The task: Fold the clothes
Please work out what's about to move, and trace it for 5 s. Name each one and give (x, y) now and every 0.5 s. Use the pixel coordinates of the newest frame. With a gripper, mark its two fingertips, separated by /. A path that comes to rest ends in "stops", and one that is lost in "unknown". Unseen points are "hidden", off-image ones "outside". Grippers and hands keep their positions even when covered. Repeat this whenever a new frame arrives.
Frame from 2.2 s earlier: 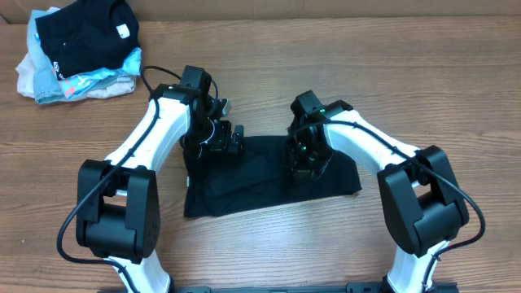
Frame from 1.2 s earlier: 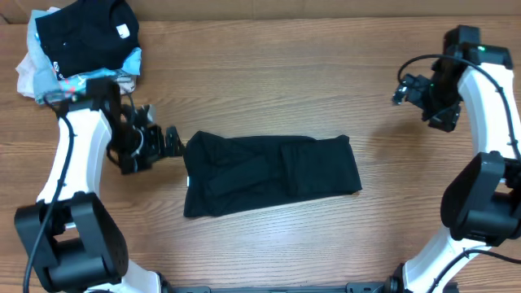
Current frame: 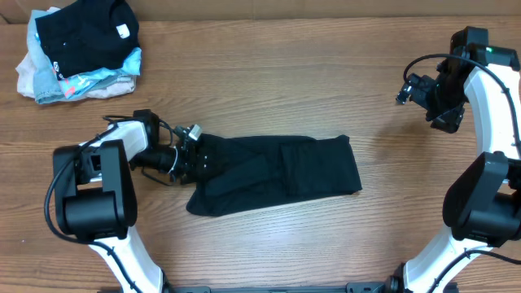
black garment with white label: (273, 173) (250, 164) (237, 156) (265, 166) (278, 169) (278, 167) (278, 166) (282, 167) (287, 167) stops
robot's left gripper: (211, 177)/(224, 169) (202, 173)/(202, 172) (200, 132)/(201, 132) (272, 150)/(278, 152) (288, 169)/(318, 180) (312, 150)/(330, 157) (286, 161)/(308, 167) (305, 172)/(313, 174) (311, 167)/(332, 174) (314, 162)/(347, 176) (234, 130)/(271, 133)

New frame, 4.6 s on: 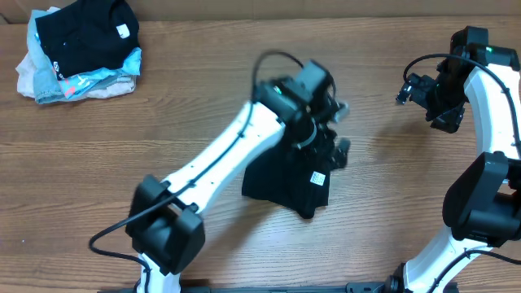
black garment with white label: (289, 167) (289, 167) (289, 167) (288, 167) (286, 167) (237, 105) (182, 52) (138, 23) (113, 20) (91, 26) (82, 29)
robot's left gripper: (309, 150)/(344, 164) (219, 133)/(255, 133) (231, 158)/(252, 153) (251, 167)/(273, 161) (260, 167)/(261, 166) (213, 100)/(214, 100) (158, 53)/(159, 53) (111, 12)/(113, 11) (82, 11)/(83, 10) (51, 44)/(59, 40) (23, 46)/(48, 30)

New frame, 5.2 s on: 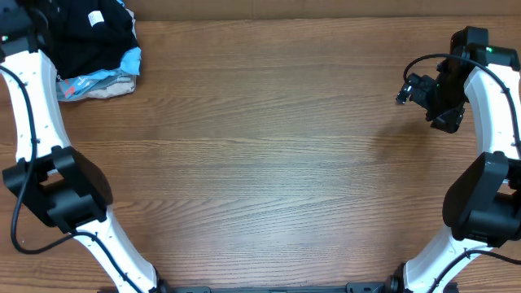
robot's left gripper: (17, 20)/(44, 1) (90, 18)/(93, 17) (99, 31)/(113, 24) outside (70, 24)/(83, 17) (36, 16)/outside (55, 45)/(93, 20) (67, 122)/(116, 102) (114, 206)/(157, 184) (109, 202)/(155, 184) (137, 141)/(184, 150)

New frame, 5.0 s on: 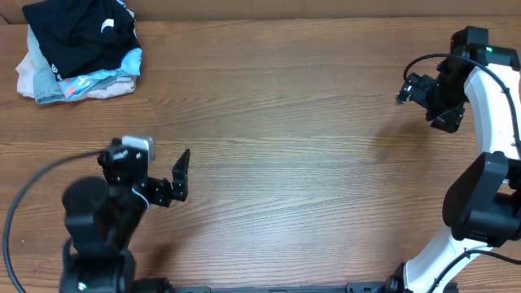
robot's left gripper: (137, 141)/(184, 150) (141, 155)/(188, 165) (141, 169)/(186, 175) stops
robot's right gripper: (397, 104)/(431, 125) (397, 104)/(431, 125) (397, 104)/(431, 125) (397, 104)/(431, 125) (397, 104)/(431, 125) (399, 106)/(434, 126) (411, 50)/(453, 67) (379, 128)/(421, 130) (363, 165)/(403, 159) (362, 171)/(402, 164) (361, 172)/(401, 163)

